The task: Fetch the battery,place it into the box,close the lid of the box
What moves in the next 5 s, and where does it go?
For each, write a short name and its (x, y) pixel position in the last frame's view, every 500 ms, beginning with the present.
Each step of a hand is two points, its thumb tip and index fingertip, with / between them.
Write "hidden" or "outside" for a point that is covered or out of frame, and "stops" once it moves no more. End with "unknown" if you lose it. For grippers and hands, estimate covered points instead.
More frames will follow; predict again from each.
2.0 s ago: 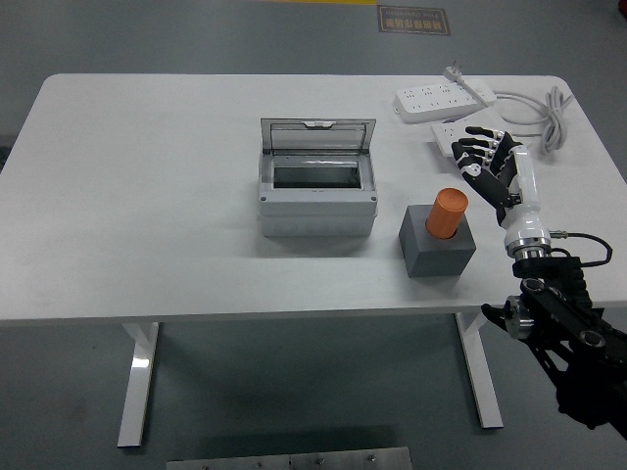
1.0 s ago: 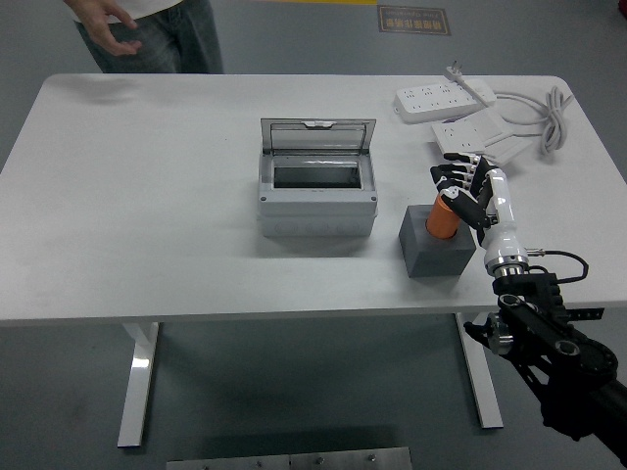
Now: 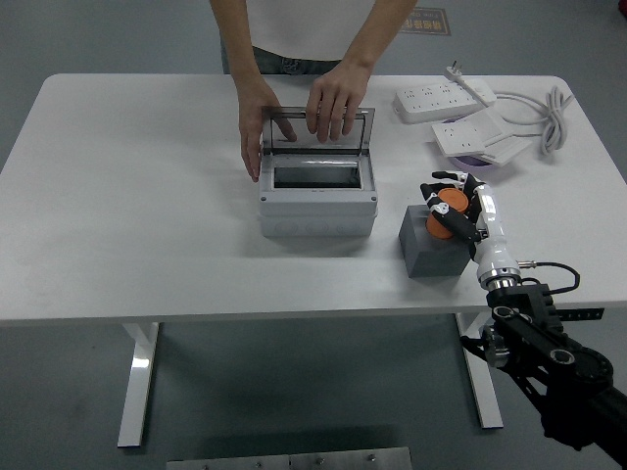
orange cylindrical battery: (447, 213) (448, 212) (451, 211) (451, 211) (448, 211) (449, 211) (450, 211) (451, 212) (455, 211) (451, 195) (426, 162)
black and white robot hand: (423, 185)/(433, 174) (432, 186)/(436, 177) (439, 184)/(434, 178) (438, 184)/(431, 180) (431, 190)/(429, 181) (415, 198)/(430, 181) (433, 192)/(430, 183) (435, 189)/(432, 185) (436, 184)/(433, 179) (427, 171)/(424, 164) (395, 153)/(391, 146)
human hand on the right: (317, 116)/(312, 132) (349, 108)/(403, 125) (341, 142)/(374, 167) (339, 144)/(374, 171) (339, 144)/(375, 165) (340, 146)/(378, 171) stops

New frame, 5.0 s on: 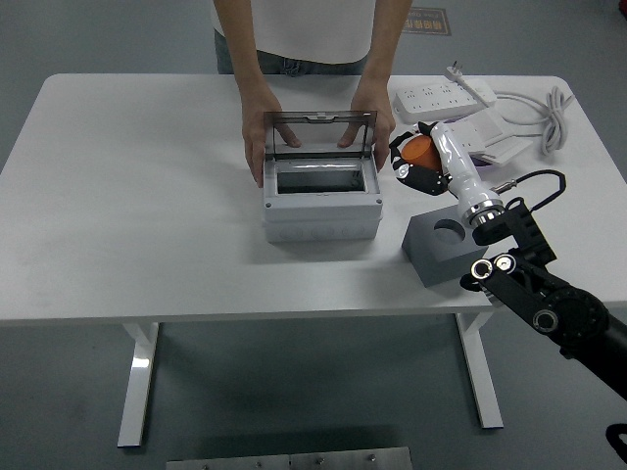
orange cylindrical battery: (426, 162) (368, 160) (339, 161) (333, 157) (325, 158) (327, 157) (329, 162) (338, 175) (343, 184) stops
black and white robot hand: (395, 153)/(391, 146) (346, 164)/(341, 147) (321, 172)/(314, 151) (316, 169)/(310, 147) (308, 171)/(302, 148) (309, 170)/(304, 148) (311, 173)/(307, 152) (304, 180)/(306, 161) (300, 183)/(306, 161) (293, 173)/(305, 155) (294, 166)/(308, 153)
human hand on the right: (340, 146)/(378, 171) (340, 146)/(378, 171) (340, 146)/(378, 171) (342, 146)/(379, 171) (342, 146)/(380, 171) (342, 146)/(380, 172) (344, 147)/(381, 173) (344, 147)/(381, 173) (344, 147)/(382, 173) (359, 138)/(390, 166) (378, 138)/(408, 166)

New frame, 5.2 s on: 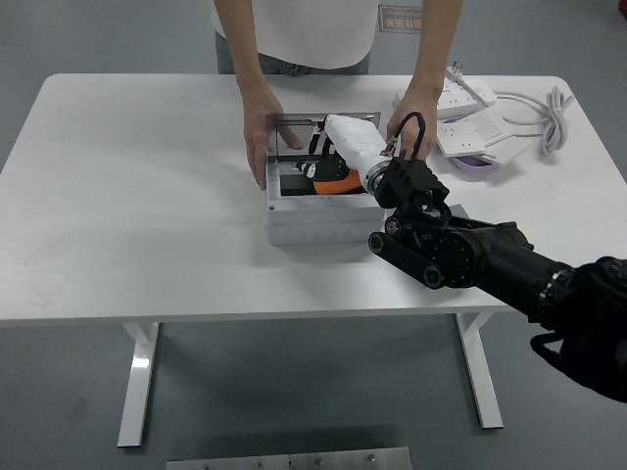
black and white robot hand: (296, 164)/(311, 153) (305, 155)/(315, 155) (314, 132)/(323, 136) (322, 113)/(332, 118) (313, 109)/(330, 109) (293, 115)/(323, 108) (285, 107)/(321, 98) (289, 102)/(327, 93) (301, 105)/(332, 103) (318, 109)/(337, 111) (319, 105)/(338, 106)
human hand on the right: (387, 140)/(417, 168) (353, 136)/(390, 169) (352, 147)/(384, 175) stops

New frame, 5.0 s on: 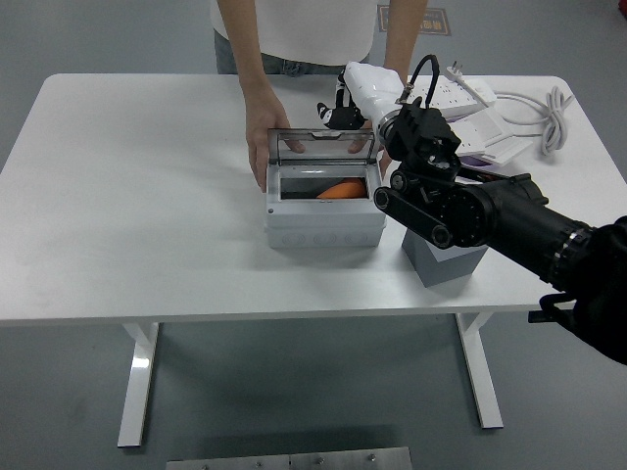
orange cylindrical battery: (342, 192) (342, 192) (342, 192) (342, 192) (342, 192) (342, 193) (342, 193) (342, 185) (343, 174) (340, 170) (333, 168)
light gray box: (325, 200) (325, 200) (325, 200) (325, 200) (325, 200) (326, 201) (326, 200) (322, 191) (319, 180) stops
transparent box lid: (323, 146) (323, 146) (323, 146) (323, 147) (323, 150) (324, 155) (324, 172) (322, 172) (319, 161) stops
black and white robot hand: (319, 105)/(338, 106) (293, 103)/(336, 102) (287, 105)/(331, 108) (282, 121)/(325, 123) (278, 130)/(322, 132) (284, 141)/(328, 139) (287, 153)/(331, 151) (297, 152)/(340, 150) (323, 134)/(364, 136) (388, 101)/(408, 120) (468, 72)/(451, 108)
human hand on the left: (303, 151)/(265, 191) (303, 151)/(265, 191) (303, 151)/(265, 191) (303, 151)/(265, 191) (303, 151)/(265, 191) (301, 150)/(265, 192) (302, 150)/(265, 192) (301, 141)/(263, 182) (242, 82)/(211, 104) (155, 8)/(136, 4) outside
human hand on the right: (350, 151)/(382, 178) (350, 151)/(382, 178) (350, 151)/(382, 178) (350, 151)/(382, 178) (350, 151)/(382, 178) (351, 151)/(384, 178) (352, 149)/(385, 178) (352, 141)/(384, 170) (305, 91)/(327, 114) (168, 33)/(170, 48) (67, 40)/(59, 58)

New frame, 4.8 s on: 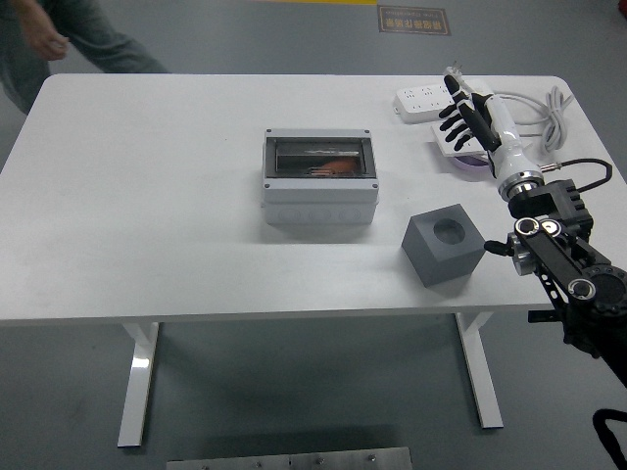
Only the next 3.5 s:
black and white robot hand: (448, 76)/(440, 115) (498, 67)/(468, 97) (494, 72)/(472, 86) (479, 80)/(463, 87) (466, 85)/(452, 86) (484, 74)/(447, 85) (494, 72)/(448, 85) (496, 70)/(449, 84)

